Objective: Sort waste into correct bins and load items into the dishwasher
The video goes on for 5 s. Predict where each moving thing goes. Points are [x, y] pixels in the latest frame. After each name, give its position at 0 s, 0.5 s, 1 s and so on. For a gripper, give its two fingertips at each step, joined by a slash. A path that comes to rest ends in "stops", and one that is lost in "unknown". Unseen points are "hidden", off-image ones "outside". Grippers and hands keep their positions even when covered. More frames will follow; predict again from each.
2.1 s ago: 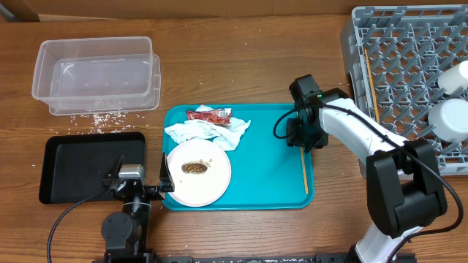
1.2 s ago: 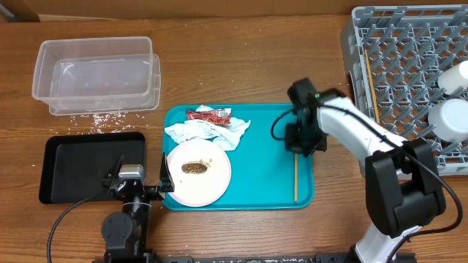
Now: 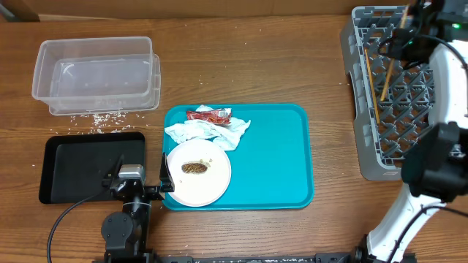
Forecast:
wooden chopstick: [394, 53] [372, 80] stops
robot's left gripper: [124, 155]/[163, 154] [124, 155]/[163, 154] [124, 155]/[163, 154] [124, 155]/[163, 154] [124, 155]/[163, 154] [154, 145]/[186, 168] [151, 130]/[186, 134] [197, 115]/[235, 119] [211, 118]/[234, 122] [193, 132]/[217, 129] [204, 127]/[221, 122]
robot's right gripper: [395, 49]/[395, 49] [362, 50]/[383, 51] [340, 66]/[357, 72] [401, 63]/[436, 85] [413, 65]/[448, 89] stops

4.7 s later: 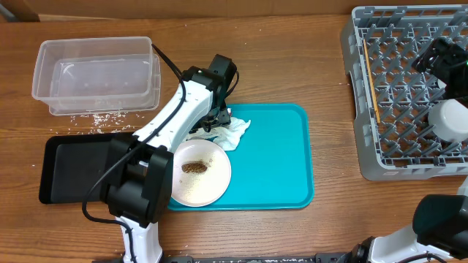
crumpled white napkin: [192, 131] [192, 131] [192, 131] [192, 131] [187, 127] [151, 134] [115, 141] [89, 138] [103, 97] [107, 79] [106, 79]
robot's left gripper: [196, 127]/[217, 122] [204, 130]/[219, 125] [206, 133]/[213, 131] [206, 139]/[206, 139] [206, 124]/[206, 124] [173, 101]/[173, 101] [116, 115]/[116, 115] [78, 117]/[78, 117] [89, 53]/[92, 49] [95, 78]/[123, 59] [196, 115]/[226, 103]

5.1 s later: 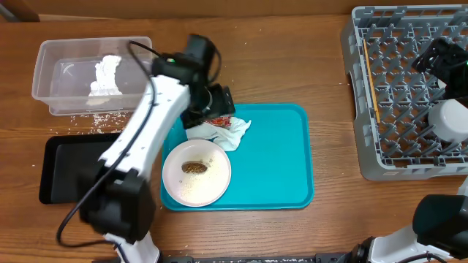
crumpled white napkin: [219, 130] [219, 130] [219, 130] [219, 130] [219, 130] [219, 130] [218, 122] [192, 84] [105, 68] [65, 79] [73, 89]
red snack wrapper: [210, 116] hidden [210, 116] [210, 116] [210, 116] hidden [216, 119] [212, 125] [210, 129] stops
robot's left gripper: [202, 124]/[230, 114] [202, 135]/[230, 126] [192, 131]/[222, 122] [209, 138]/[232, 130] [219, 138]/[239, 132] [221, 139]/[223, 139] [216, 125]/[216, 125] [195, 89]/[195, 89] [102, 33]/[104, 30] [105, 76]/[136, 52] [190, 121]/[223, 107]

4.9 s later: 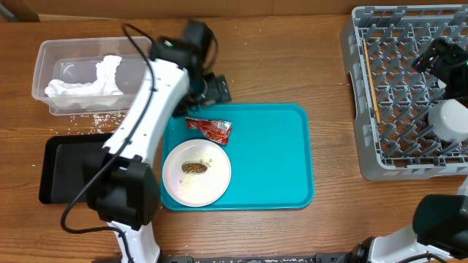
red snack wrapper: [210, 129] [210, 129] [210, 129] [210, 133] [186, 75] [116, 63] [118, 80] stops
robot's left gripper: [186, 110]/[221, 98] [195, 130]/[219, 114] [193, 132]/[211, 118] [199, 128]/[199, 128] [162, 64]/[162, 63] [80, 62]/[94, 38] [118, 82]/[143, 55] [169, 120]/[209, 107] [228, 170]/[250, 168] [224, 173]/[241, 172] [231, 172]/[234, 172]

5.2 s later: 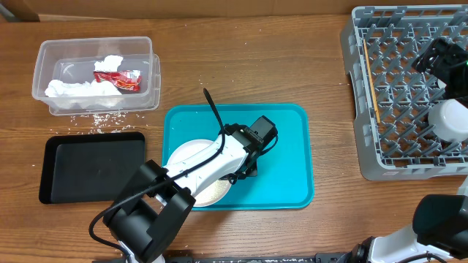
white round plate: [200, 172] [192, 167] [181, 153] [142, 142] [116, 140] [114, 140] [111, 137] [106, 135] [104, 134] stops
brown food piece: hidden hidden hidden hidden [106, 164] [109, 168] [108, 173] [104, 176] stops
white rice: [201, 176] [194, 172] [184, 160] [149, 153] [119, 154] [116, 159] [113, 161] [108, 165] stops
robot's left gripper: [232, 172]/[232, 172] [225, 164]/[225, 164] [214, 146]/[214, 146] [159, 125]/[159, 124] [138, 116]/[139, 116] [125, 111]/[125, 111] [106, 111]/[106, 111] [100, 111]/[100, 111] [94, 110]/[94, 110] [89, 112]/[89, 112] [89, 111]/[89, 111]

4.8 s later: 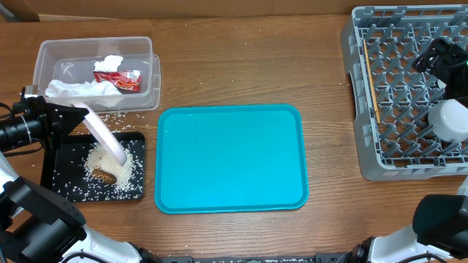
white round plate: [100, 134] [100, 134] [134, 134] [168, 133] [201, 135] [231, 148] [238, 150] stops
robot's left gripper: [89, 111]/[89, 111] [89, 111]/[89, 111] [122, 137]/[122, 137] [136, 135]/[136, 135] [232, 130]/[232, 130] [262, 153]/[269, 154] [226, 120]/[243, 120] [103, 119]/[143, 99] [70, 126]/[106, 99] stops
robot's right gripper: [414, 65]/[448, 89] [414, 65]/[448, 89] [414, 65]/[448, 89] [414, 65]/[448, 89] [414, 65]/[448, 89] [414, 65]/[448, 89] [414, 65]/[448, 89] [403, 46]/[430, 71] [298, 94]/[332, 103] [263, 141]/[277, 142] [269, 152]/[283, 155]

